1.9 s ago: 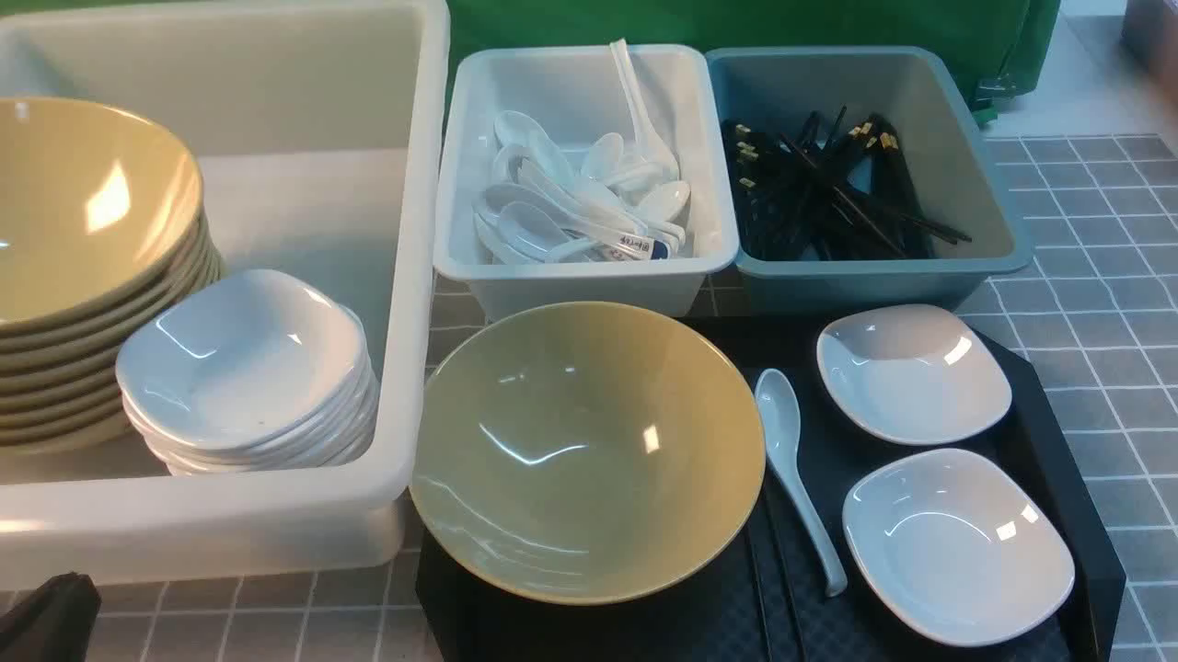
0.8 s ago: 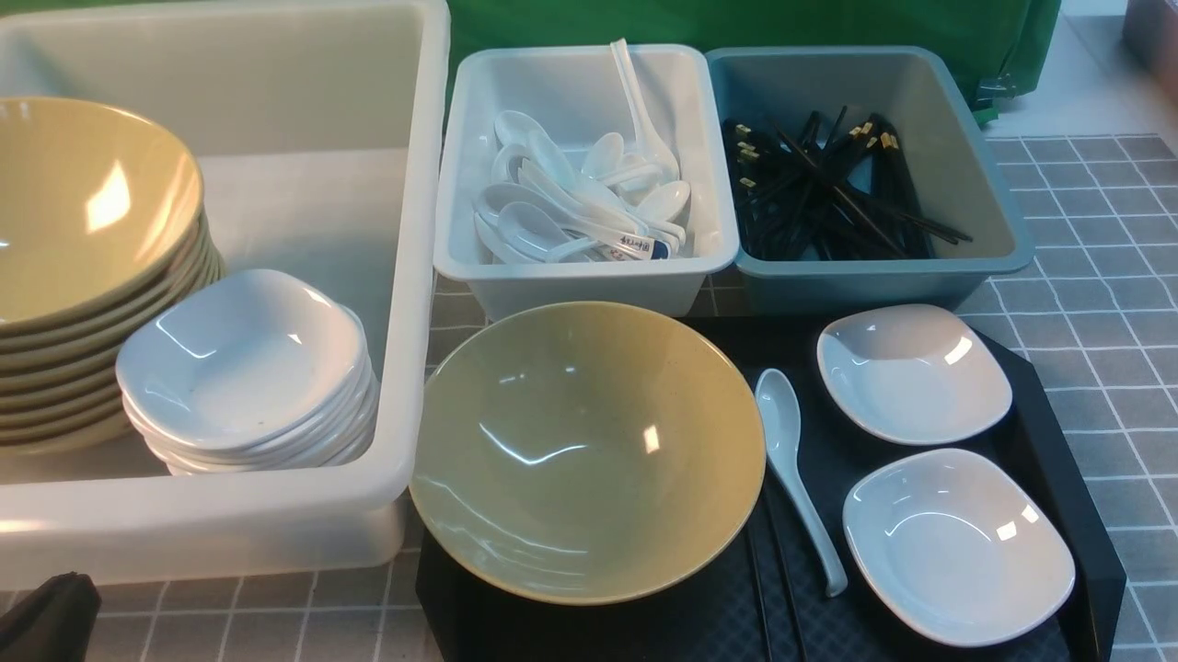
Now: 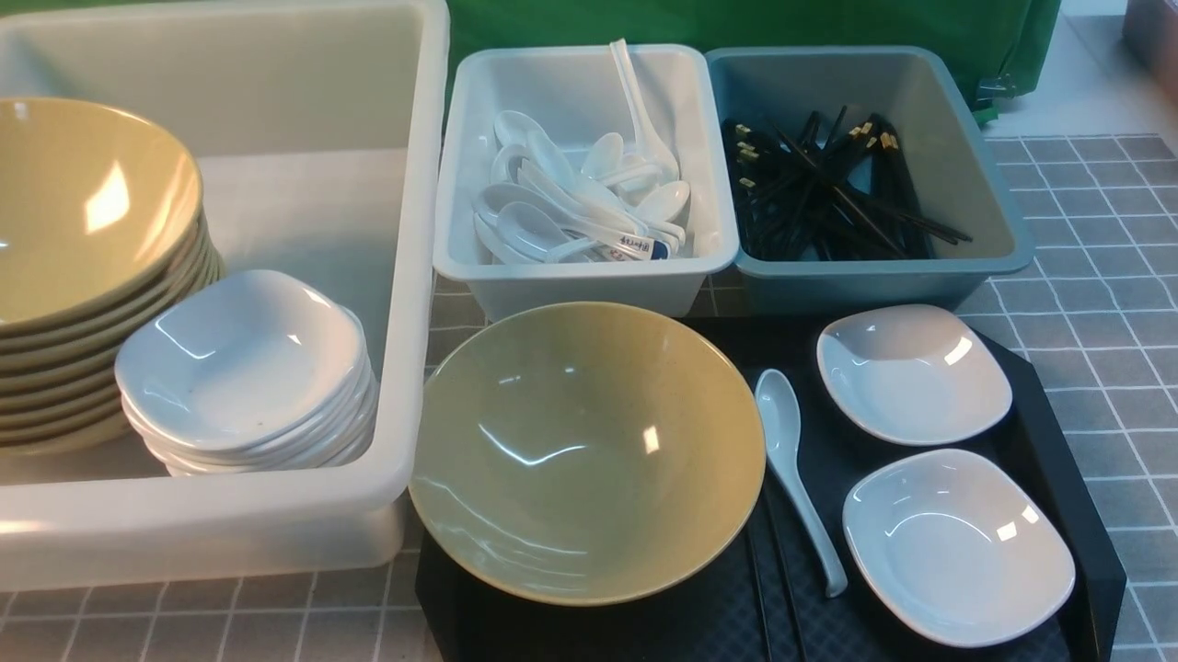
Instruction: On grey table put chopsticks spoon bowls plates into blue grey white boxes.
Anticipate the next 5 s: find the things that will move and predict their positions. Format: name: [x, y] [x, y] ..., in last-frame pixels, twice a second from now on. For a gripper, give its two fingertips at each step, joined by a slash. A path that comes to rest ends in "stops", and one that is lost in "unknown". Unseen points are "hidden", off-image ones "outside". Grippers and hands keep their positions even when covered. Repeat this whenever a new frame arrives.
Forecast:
large yellow bowl: [587, 452] [587, 452] [587, 452] [598, 457] [624, 470] [650, 482] [659, 484] [625, 296] [282, 139] [50, 169] [37, 199]
robot's left gripper: outside outside [475, 302]/[476, 302] [690, 460]/[690, 461] [796, 489]/[797, 489] [548, 326]/[582, 352] [558, 403]/[587, 424] [579, 295]/[581, 296] outside outside outside
robot's right gripper: outside outside [1164, 548]/[1170, 545] [1149, 524]/[1155, 521] [1141, 542]/[1147, 539] [1140, 541]/[1147, 538] [1139, 539]/[1147, 535] [1138, 543]/[1146, 540] [1138, 543]/[1145, 540] [1134, 548]/[1141, 545] [1130, 552]/[1137, 549]

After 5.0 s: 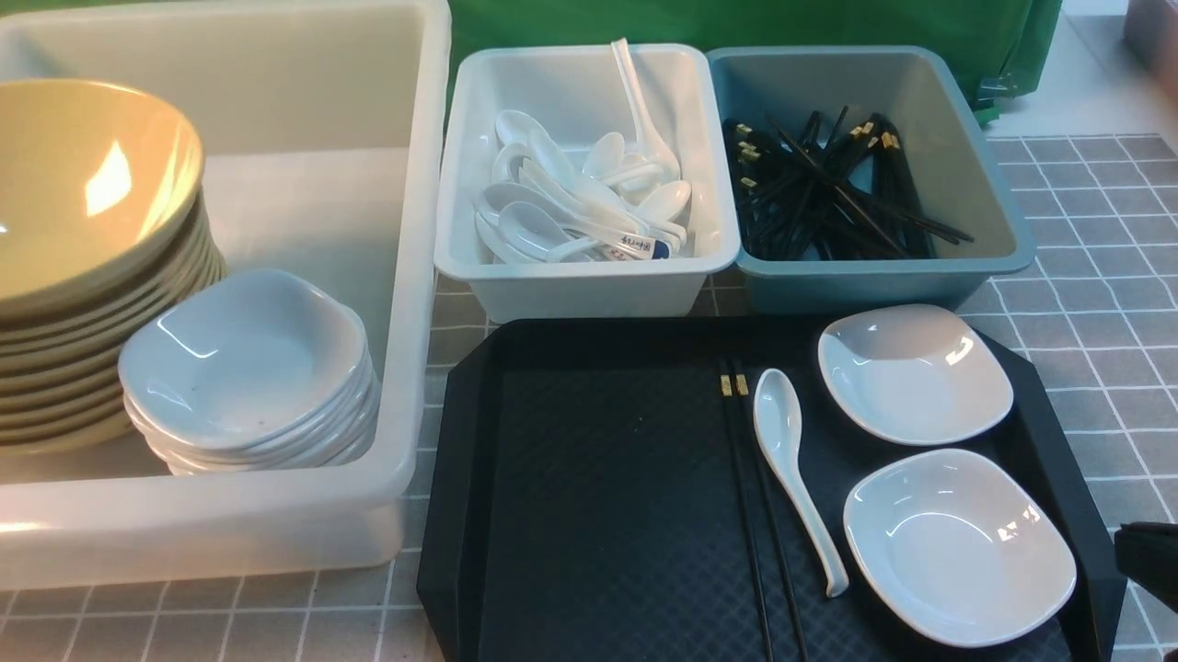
small white dish: [959, 546] [959, 546] [959, 546] [745, 460] [532, 375] [318, 289] [272, 332] [245, 359] stops
small white dish: [913, 373] [913, 373] [913, 373] [913, 373] [913, 373] [913, 373] [913, 373] [913, 373] [913, 375] [898, 386] [838, 422]
black chopstick with gold band: [771, 519] [771, 519] [771, 519] [766, 519] [760, 519] [755, 519] [755, 519] [755, 519] [755, 519] [751, 519] [738, 519]
robot's left gripper: outside outside [161, 615]/[161, 615] [118, 587]/[118, 587] [123, 584]/[123, 584] [118, 580]/[118, 581] stops
robot's right gripper: [1130, 552]/[1137, 549] [1072, 574]/[1101, 565] [982, 490]/[1033, 470] [957, 514]/[995, 500] [943, 320]/[952, 317] [406, 226]/[415, 222] [327, 256]/[379, 222] [864, 355]/[867, 353] [816, 413]/[823, 411] [838, 417]/[860, 414] [871, 363]/[909, 354]

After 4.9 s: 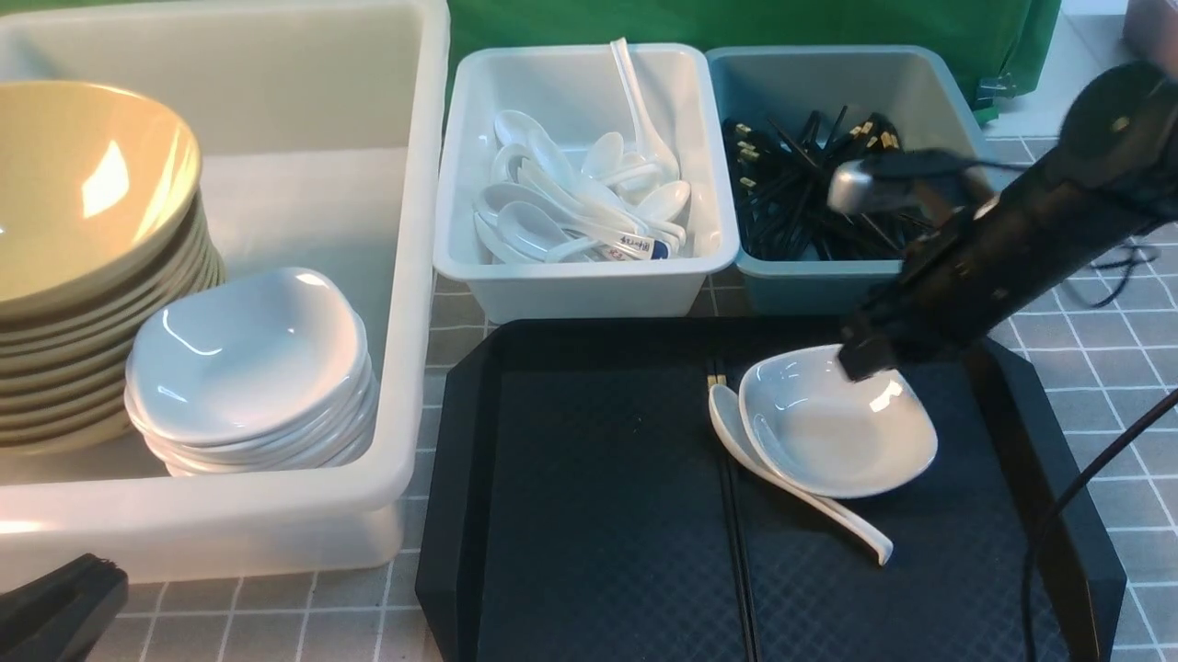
small white dish: [837, 421] [839, 427] [589, 199] [237, 307] [238, 322] [239, 337] [239, 349] stops
white soup spoon: [788, 474] [786, 480] [773, 485] [773, 485] [774, 478] [776, 470] [751, 431] [623, 272] [559, 207] stops
black chopstick with gold band: [731, 519] [731, 519] [722, 520] [722, 520] [691, 523] [660, 526] [627, 530] [587, 540] [571, 544] stops
black chopstick with gold band: [738, 519] [738, 519] [729, 519] [729, 519] [701, 522] [674, 525] [646, 528] [620, 532] [609, 533] stops
robot's left gripper: [109, 578]/[109, 579] [107, 578]/[107, 578] [106, 578]/[107, 578] [107, 578]/[107, 578] [107, 578]/[107, 578] [107, 578]/[107, 578] [107, 578]/[107, 578] [104, 574]/[105, 574] [150, 585]/[151, 585] [432, 614]/[432, 614] [585, 626]/[588, 627]
robot's right gripper: [844, 370]/[877, 362] [879, 420]/[903, 414] [662, 167]/[668, 165] [305, 263]/[338, 245] [734, 223]/[784, 183] [803, 532]/[845, 502] [801, 433]/[810, 425] [599, 54]/[617, 44] [694, 129]/[741, 110] [1023, 414]/[1038, 401] [1072, 502]/[1089, 490]

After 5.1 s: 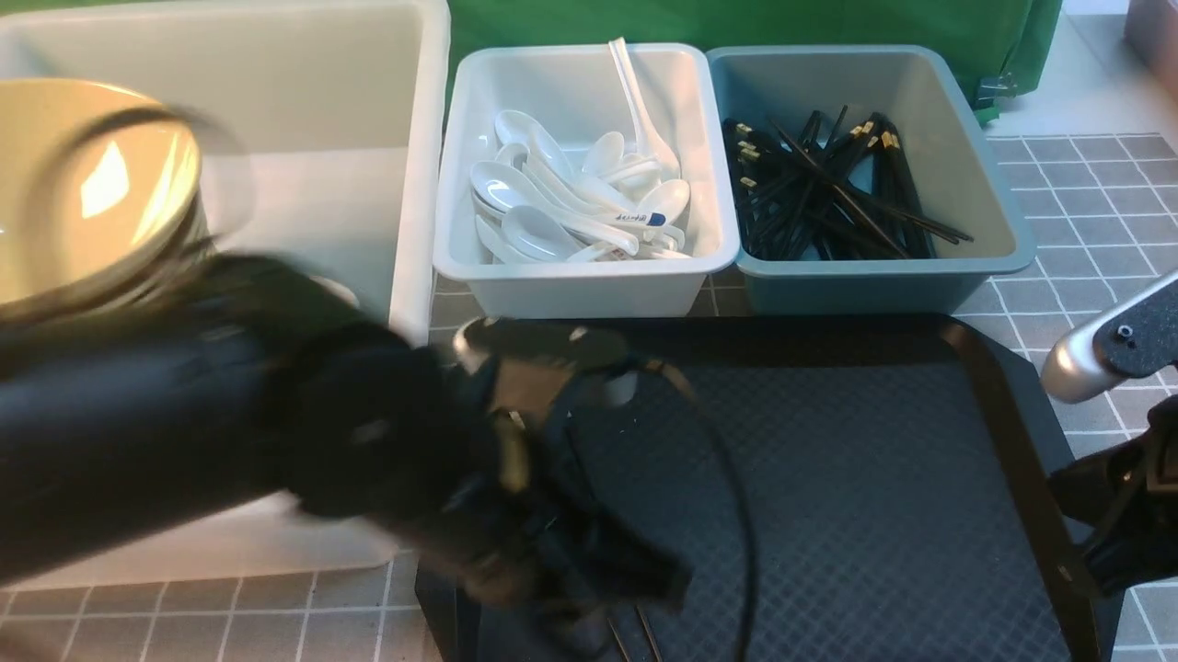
black chopstick with gold band: [571, 544] [571, 544] [573, 544] [576, 544] [627, 517] [652, 499] [714, 416] [866, 184] [850, 182] [835, 180] [828, 178]
black chopstick with gold band: [609, 533] [609, 533] [608, 533] [606, 533] [654, 507] [674, 496] [674, 496] [674, 496] [674, 496] [674, 496] [686, 476]
robot's left gripper: [594, 595]/[604, 599] [609, 532]/[701, 550] [578, 557]/[670, 583] [564, 553]/[649, 584] [651, 535]/[658, 539] [656, 511]/[657, 512] [684, 480]/[684, 481] [921, 123]/[921, 124] [855, 118]/[861, 121] [760, 229]/[815, 266] [735, 418]/[752, 434]
robot's right gripper: [1066, 493]/[1085, 482] [1063, 499]/[1084, 490] [1060, 501]/[1084, 490] [1060, 503]/[1084, 492] [1059, 502]/[1086, 490] [1059, 502]/[1086, 489] [1058, 500]/[1085, 488] [1095, 456]/[1126, 441] [1103, 455]/[1136, 439] stops

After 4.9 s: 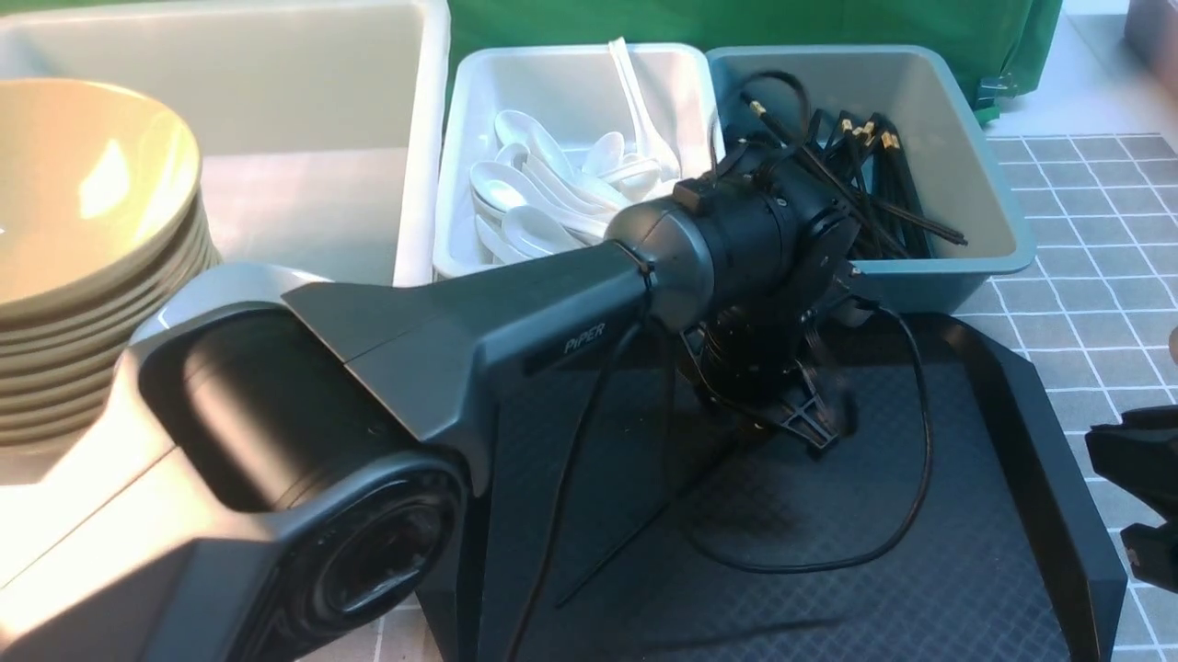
black chopstick with gold band: [674, 496] [737, 395] [805, 264] [838, 180] [836, 187] stops
robot's left gripper: [731, 414]/[757, 439] [795, 379]/[796, 380] outside [850, 42]/[891, 65] outside [348, 24]/[348, 25] [294, 426]/[294, 426] [197, 489]/[197, 490] [76, 581]/[76, 581] [122, 595]/[122, 595] [123, 595]/[123, 595]
robot's right gripper: [1101, 450]/[1137, 433] [1100, 451]/[1138, 433] [1098, 460]/[1136, 441] [1094, 467]/[1132, 448] outside outside outside stops

